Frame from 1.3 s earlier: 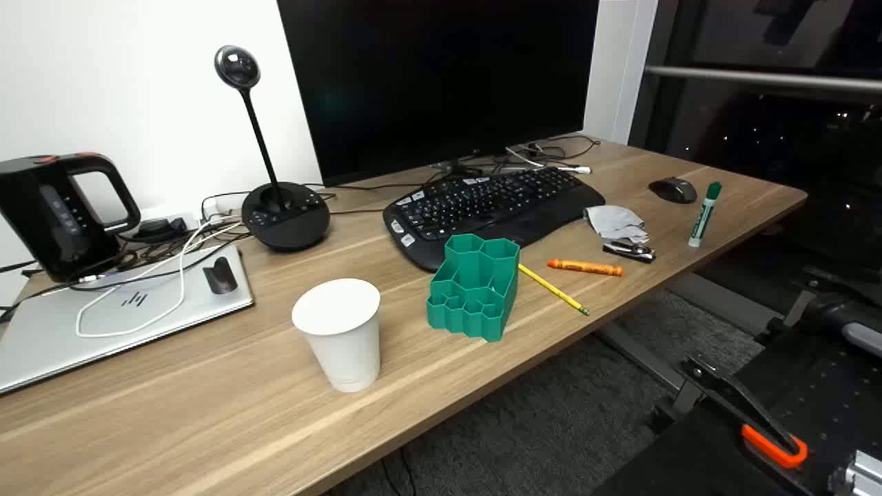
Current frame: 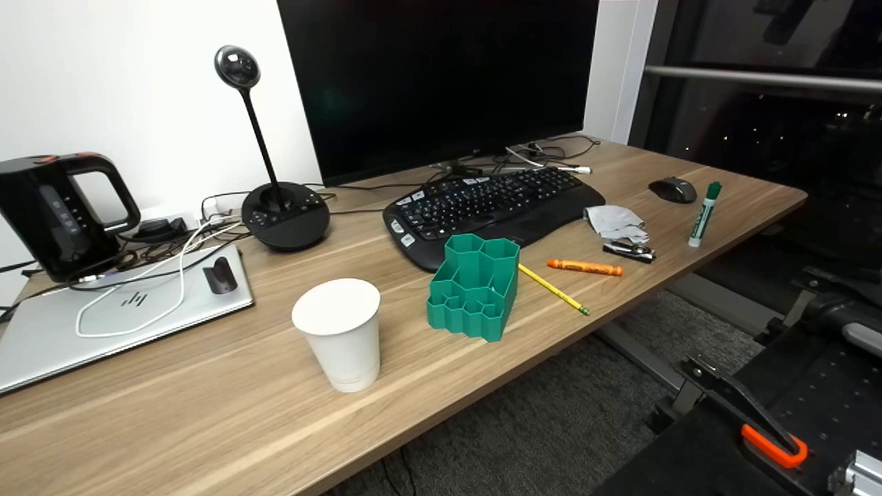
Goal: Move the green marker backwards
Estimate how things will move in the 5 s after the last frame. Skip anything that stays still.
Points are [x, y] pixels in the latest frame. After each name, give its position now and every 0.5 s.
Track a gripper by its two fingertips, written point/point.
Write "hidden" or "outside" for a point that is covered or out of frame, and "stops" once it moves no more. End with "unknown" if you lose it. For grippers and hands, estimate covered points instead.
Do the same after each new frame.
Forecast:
green marker: [704, 215] [704, 215] [704, 215] [704, 215] [704, 215] [704, 215] [704, 215] [704, 214] [693, 190] [667, 169] [637, 174]
gripper: [775, 41]/[771, 16] [772, 59]/[767, 41] [815, 69]/[807, 72] [806, 83]/[781, 91] [779, 124]/[749, 138] [739, 168]/[707, 182] [725, 189]/[696, 202] [718, 201]/[708, 206] [709, 185]/[702, 188] [681, 141]/[673, 143] [630, 155]/[621, 155]

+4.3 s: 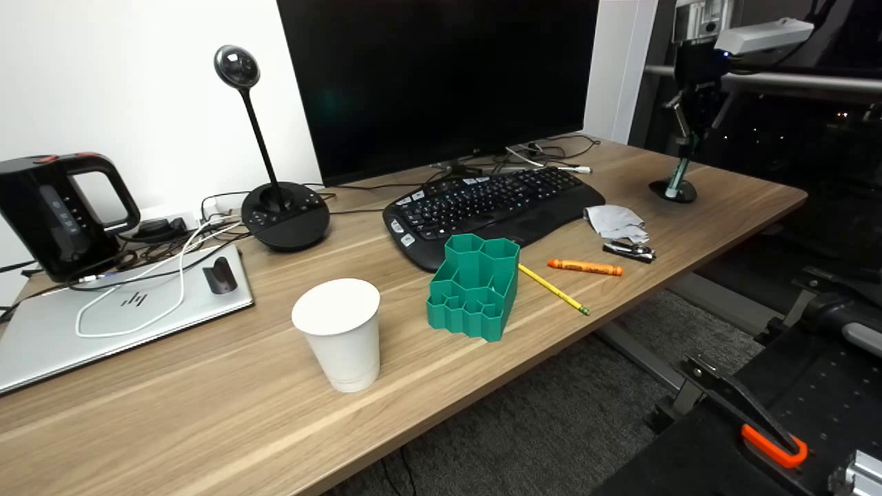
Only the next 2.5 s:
green marker: [681, 167] [651, 172] [622, 176] [654, 182] [668, 184] [662, 183]
gripper: [695, 155]/[687, 157] [649, 144]/[640, 144] [633, 170]/[625, 170] [665, 174]/[656, 175] [682, 176]/[673, 177] [670, 174]/[661, 175]

